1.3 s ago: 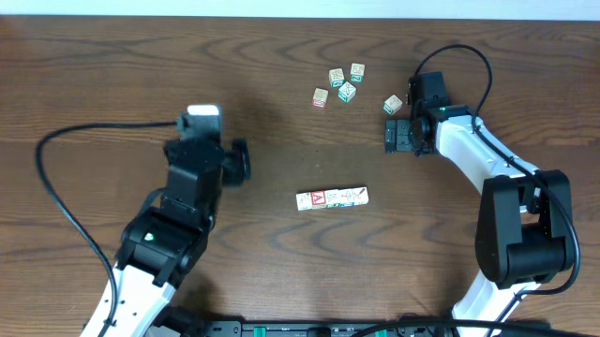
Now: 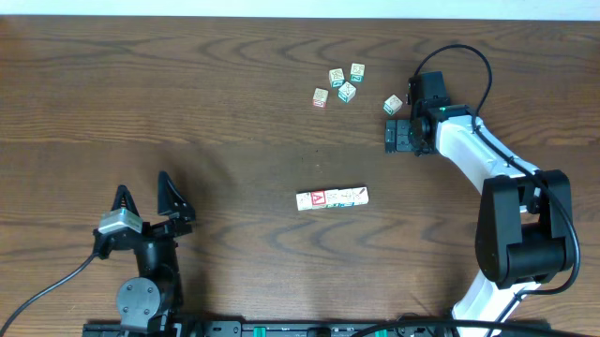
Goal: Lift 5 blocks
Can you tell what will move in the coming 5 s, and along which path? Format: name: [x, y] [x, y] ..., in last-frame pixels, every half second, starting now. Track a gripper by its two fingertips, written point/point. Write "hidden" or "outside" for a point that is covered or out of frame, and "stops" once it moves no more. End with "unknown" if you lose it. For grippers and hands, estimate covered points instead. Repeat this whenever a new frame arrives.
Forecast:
robot's left gripper: [122, 186]/[161, 173] [129, 197]/[165, 182] [133, 202]/[169, 187] [140, 199]/[178, 188] stops
robot's right gripper: [393, 140]/[435, 141] [393, 140]/[435, 141] [393, 140]/[435, 141] [393, 140]/[435, 141] [393, 140]/[435, 141] [393, 140]/[435, 141] [402, 108]/[452, 109] [431, 148]/[486, 149] [453, 180]/[508, 184] [444, 189]/[495, 193] [445, 190]/[498, 193]

